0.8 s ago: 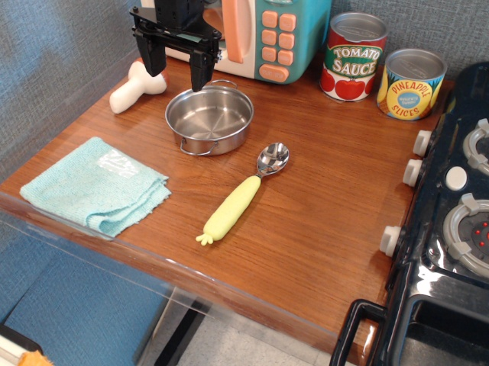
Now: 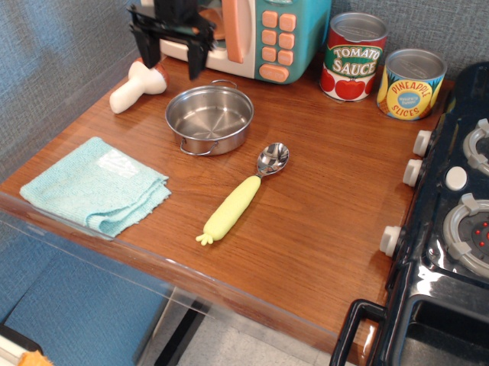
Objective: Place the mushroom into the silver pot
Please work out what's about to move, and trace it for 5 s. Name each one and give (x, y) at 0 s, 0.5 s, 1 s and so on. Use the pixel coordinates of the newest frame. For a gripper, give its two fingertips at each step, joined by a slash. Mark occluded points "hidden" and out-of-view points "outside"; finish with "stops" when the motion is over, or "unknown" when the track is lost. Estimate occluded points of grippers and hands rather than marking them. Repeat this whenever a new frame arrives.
toy mushroom: (140, 85) (140, 85) (131, 88) (113, 96) (113, 96) (113, 95) (113, 95) (116, 95) (116, 97) (115, 98) (115, 81)
black robot gripper: (150, 67)/(193, 79) (132, 61)/(174, 71) (123, 66)/(161, 74) (127, 82)/(154, 90) (113, 56)/(139, 59) (84, 43)/(125, 44) (76, 70)/(121, 72) (87, 88)/(130, 91) (102, 94)/(127, 96) (109, 97)/(121, 98) (110, 80)/(120, 81)

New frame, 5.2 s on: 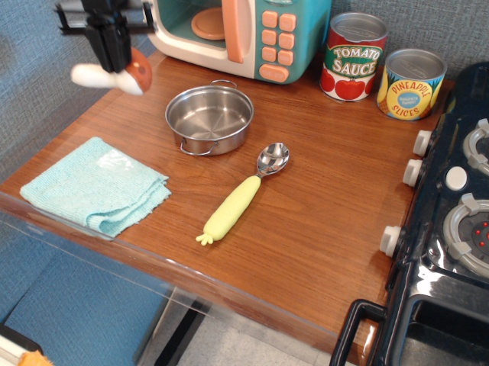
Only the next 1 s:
toy mushroom: (115, 72) (147, 89) (184, 94)
black robot gripper: (110, 72)/(120, 72) (141, 88)/(150, 87) (176, 88)/(187, 88)

